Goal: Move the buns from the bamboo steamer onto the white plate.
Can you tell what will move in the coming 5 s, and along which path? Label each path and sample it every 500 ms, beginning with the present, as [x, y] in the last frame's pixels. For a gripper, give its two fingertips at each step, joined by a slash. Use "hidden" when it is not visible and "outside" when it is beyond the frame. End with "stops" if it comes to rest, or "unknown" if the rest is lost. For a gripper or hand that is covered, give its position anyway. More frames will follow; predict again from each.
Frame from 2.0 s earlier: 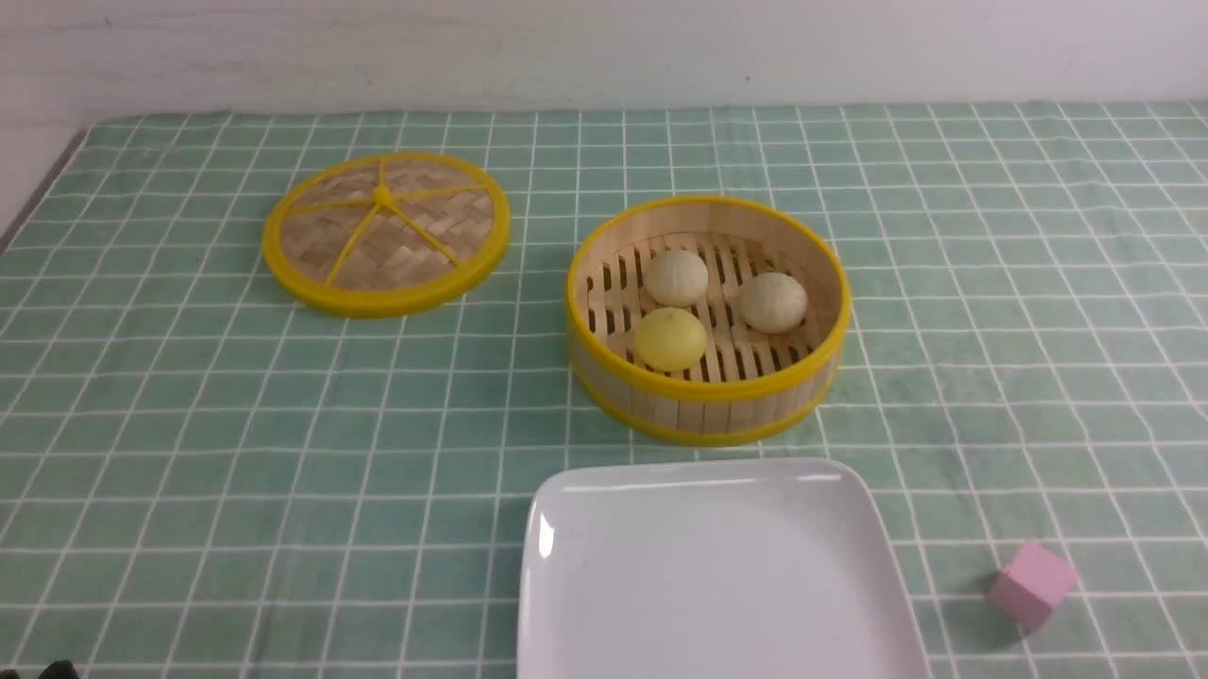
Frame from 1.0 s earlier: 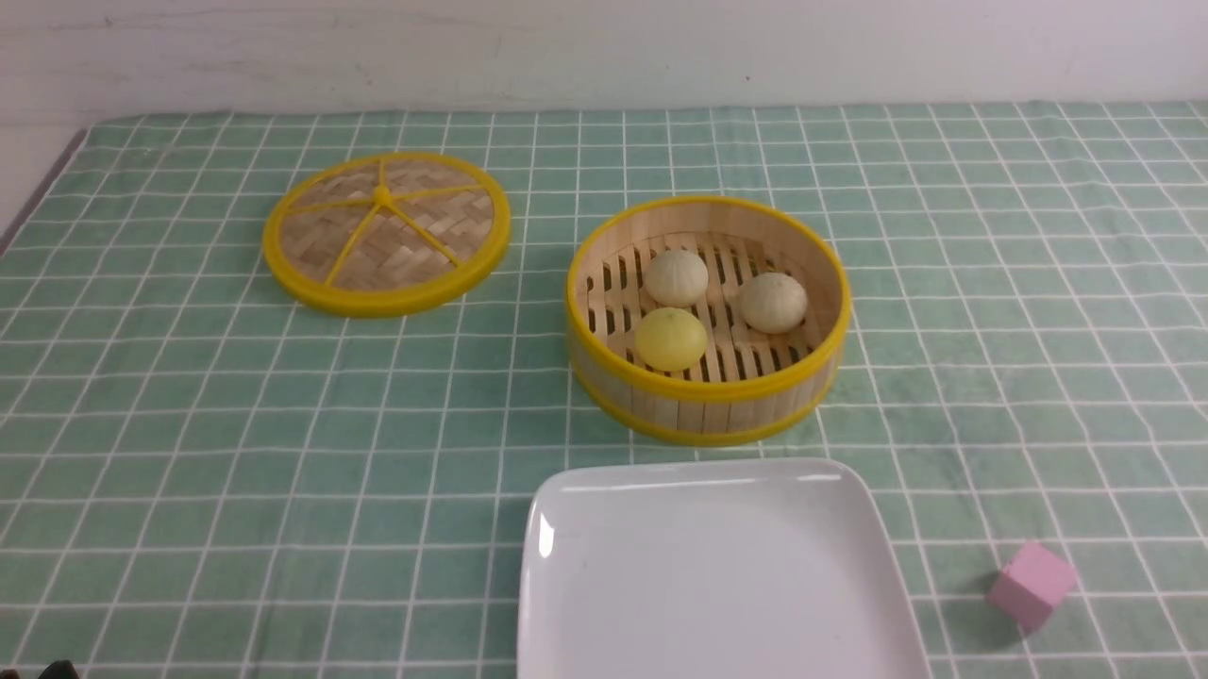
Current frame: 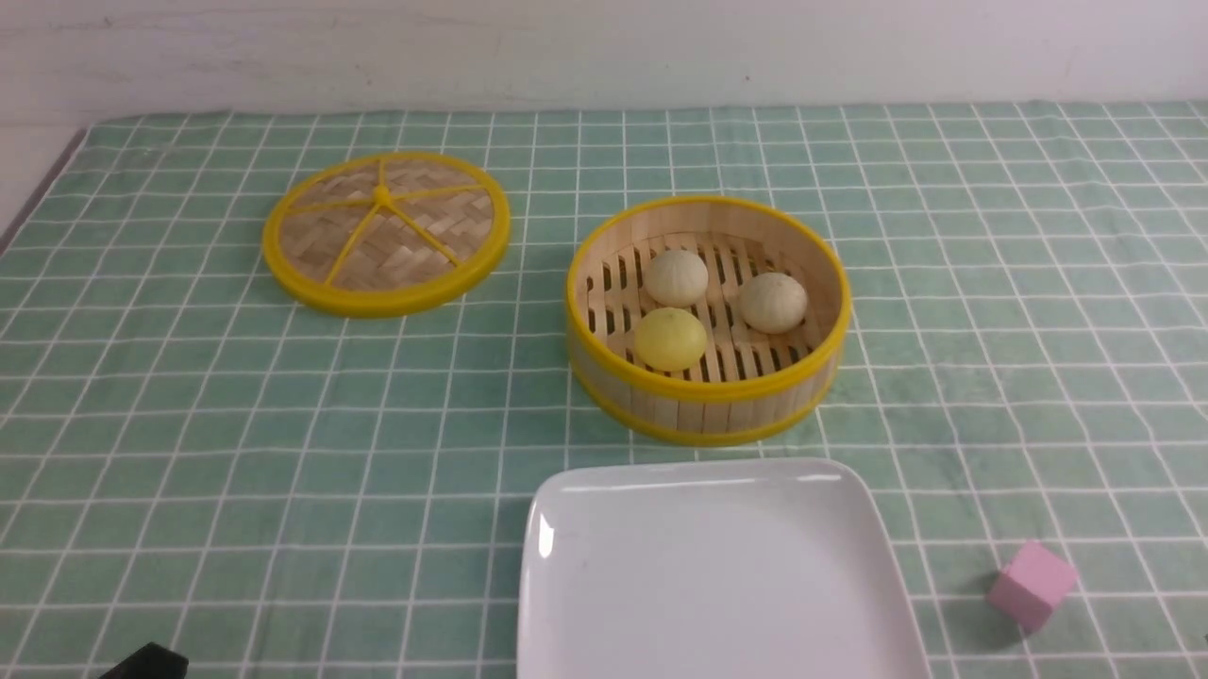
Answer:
beige bun: [772, 302] [772, 302] [772, 302] [772, 302] [772, 303] [808, 353] [809, 498] [793, 572] stops
robot's left gripper: outside/[163, 662] [130, 642]/[135, 628] outside outside outside outside outside [156, 675]/[170, 669] [203, 562]/[216, 557] [590, 396]/[608, 393] [639, 287]/[698, 293]
robot's right gripper: outside outside [1131, 614]/[1136, 614] [804, 340]/[837, 337] [756, 294]/[788, 285] [825, 259]/[830, 258] [784, 545]/[796, 540] [853, 463]/[894, 436] outside outside outside

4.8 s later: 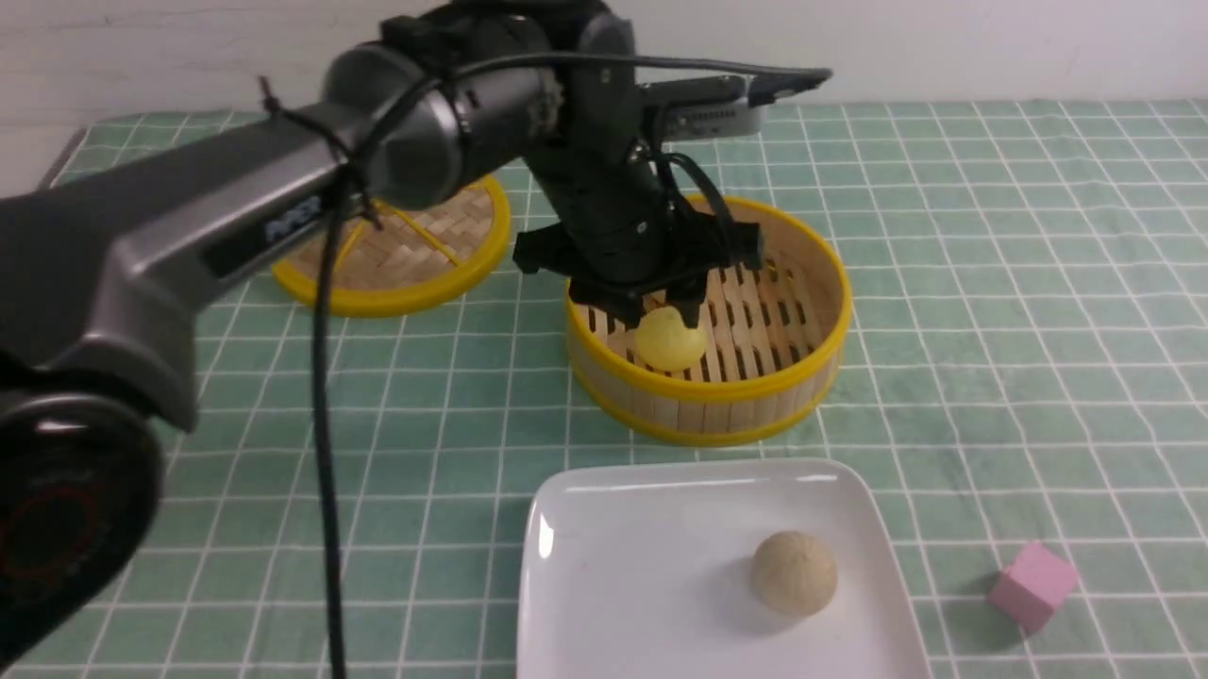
yellow bun: [670, 339] [670, 339] [646, 258] [672, 459] [695, 538] stops
off-white bun: hidden hidden [676, 277] hidden hidden [676, 277] [676, 277] [673, 286] [662, 331] [639, 449] [616, 584]
robot's left gripper: [644, 314]/[697, 314] [661, 321]/[698, 325] [647, 221]/[651, 221] [693, 496]/[697, 498] [689, 501]/[732, 515] [716, 285]/[719, 286] [658, 249]/[669, 249] [660, 272]/[698, 268] [660, 208]/[664, 208] [634, 532]/[639, 534] [615, 554]/[624, 556]

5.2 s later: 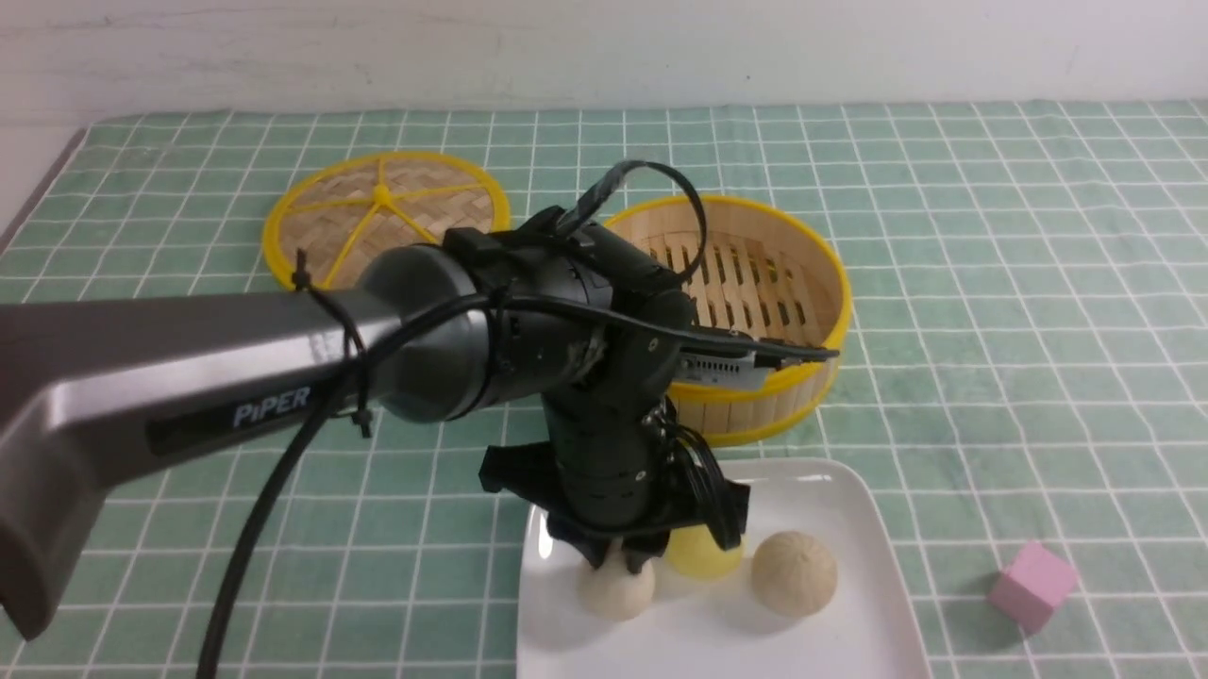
robot's left gripper: [606, 551]/[637, 557] [583, 519]/[646, 531] [584, 517]/[646, 529] [598, 514]/[620, 519] [567, 433]/[567, 433] [420, 342]/[421, 342] [178, 408]/[181, 408] [298, 523]/[300, 524] [302, 593]/[305, 595] [145, 641]/[152, 643] [31, 677]/[41, 677]

